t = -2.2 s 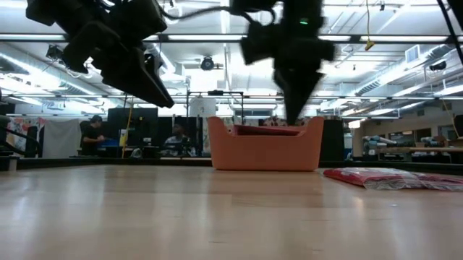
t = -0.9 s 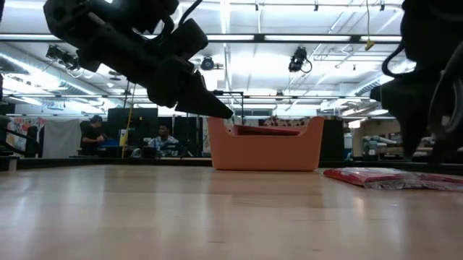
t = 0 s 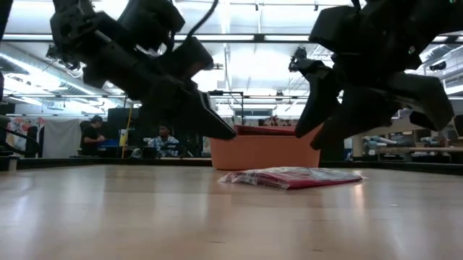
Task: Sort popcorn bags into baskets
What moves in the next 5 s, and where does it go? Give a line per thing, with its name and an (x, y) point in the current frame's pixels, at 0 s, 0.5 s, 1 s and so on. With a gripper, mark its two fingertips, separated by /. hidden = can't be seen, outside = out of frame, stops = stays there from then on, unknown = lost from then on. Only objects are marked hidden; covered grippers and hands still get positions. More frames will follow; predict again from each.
red popcorn bag: (292, 178) (292, 178) (292, 175) (293, 172) (294, 170) (297, 165) (299, 144) (292, 124) (286, 117) stops
robot's left gripper: (236, 133)/(235, 134) (234, 154)/(235, 150) (239, 177)/(240, 172) (243, 177)/(243, 173) (242, 178)/(243, 174) (244, 152)/(242, 147) (244, 129)/(238, 139) (245, 126)/(239, 137) (246, 128)/(245, 129) (246, 130)/(246, 132) (249, 124)/(250, 125)
robot's right gripper: (313, 147)/(297, 136) (344, 169)/(322, 153) (342, 189)/(319, 169) (301, 166)/(285, 145) (305, 170)/(292, 157) (304, 162)/(303, 161) (299, 114)/(298, 114) (291, 95)/(290, 95) (286, 75)/(284, 80) (283, 75)/(279, 78) (281, 128)/(276, 123)

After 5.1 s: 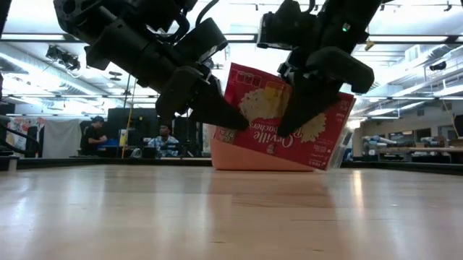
red popcorn bag: (284, 118) (294, 118) (309, 87) (290, 71) (279, 82) (271, 99) (264, 116) (267, 127) stops
robot's left gripper: (249, 124)/(250, 125) (249, 121)/(250, 123) (233, 102)/(236, 107) (225, 103)/(227, 111) (212, 88)/(212, 94) (184, 74)/(181, 75) (162, 71)/(157, 67) (149, 70)/(143, 64) (140, 73)/(133, 67) (140, 74)/(134, 69) (133, 72)/(130, 69)
robot's right gripper: (282, 134)/(277, 129) (280, 128)/(279, 127) (306, 98)/(306, 97) (284, 73)/(284, 72) (263, 85)/(263, 84) (255, 127)/(255, 125) (259, 126)/(259, 119) (277, 99)/(279, 94) (289, 103)/(291, 102) (310, 92)/(312, 96) (333, 77)/(333, 86)

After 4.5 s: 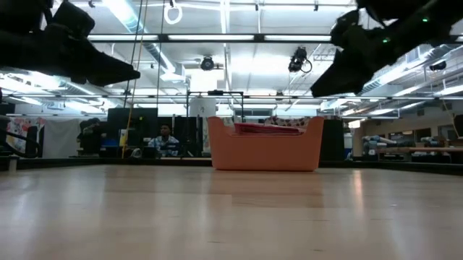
robot's left gripper: (140, 74)/(134, 69) (133, 72)/(130, 69) (125, 64)/(124, 61) (122, 62)/(120, 60) (111, 52)/(105, 49) (111, 36)/(105, 33) (110, 27)/(105, 27) stops
robot's right gripper: (310, 92)/(312, 96) (333, 77)/(333, 86) (347, 73)/(345, 83) (356, 62)/(352, 73) (356, 65)/(353, 73) stops

